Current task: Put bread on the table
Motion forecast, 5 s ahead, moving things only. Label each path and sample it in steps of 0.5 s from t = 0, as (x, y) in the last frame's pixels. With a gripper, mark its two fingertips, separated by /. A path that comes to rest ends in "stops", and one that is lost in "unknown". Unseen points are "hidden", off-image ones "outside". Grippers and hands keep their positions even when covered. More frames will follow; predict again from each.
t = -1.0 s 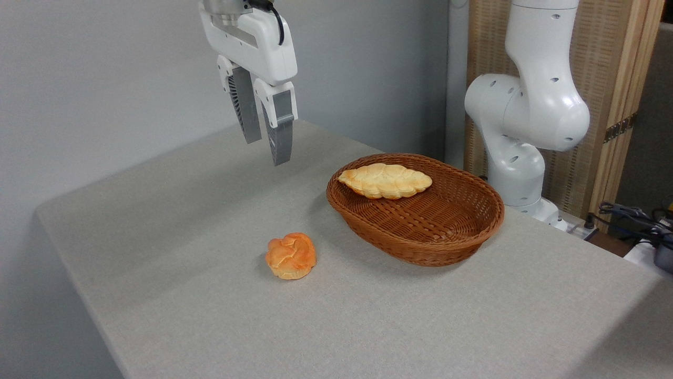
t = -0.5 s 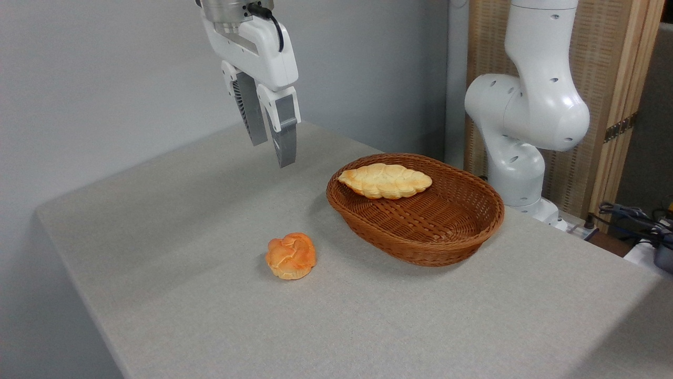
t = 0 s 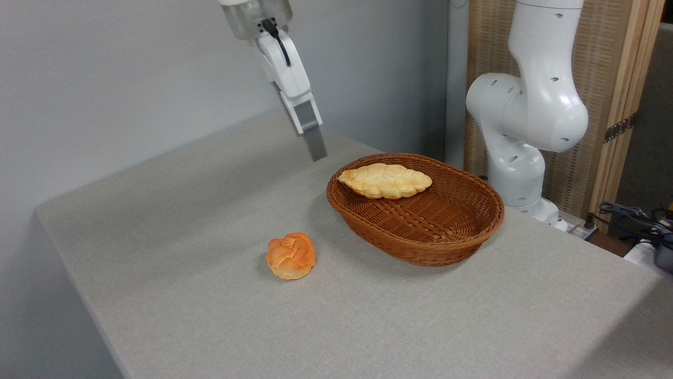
long pale braided bread: (385, 180) (385, 180) (385, 180) (385, 180) (384, 182) (384, 182) (381, 179) (375, 173) (370, 168) (339, 158) (265, 188)
robot gripper: (320, 158)/(306, 138) (360, 182)/(354, 152) (378, 190)/(377, 157) (384, 194)/(386, 161) (381, 198)/(384, 165) (380, 193)/(382, 171) (377, 184)/(378, 171) (372, 177)/(373, 164) (366, 169)/(367, 157) (334, 158)/(336, 146) (264, 188)/(267, 177)

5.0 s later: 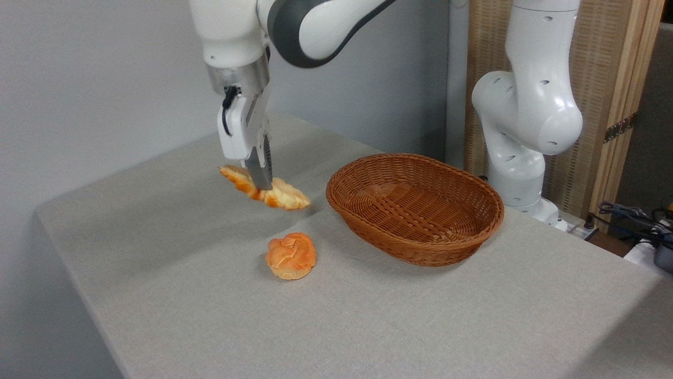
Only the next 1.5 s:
long pale braided bread: (265, 188) (269, 220) (268, 226) (267, 230)
robot gripper: (264, 188)/(267, 177) (268, 223)/(273, 201) (250, 181)/(239, 156) (239, 156)/(219, 128)

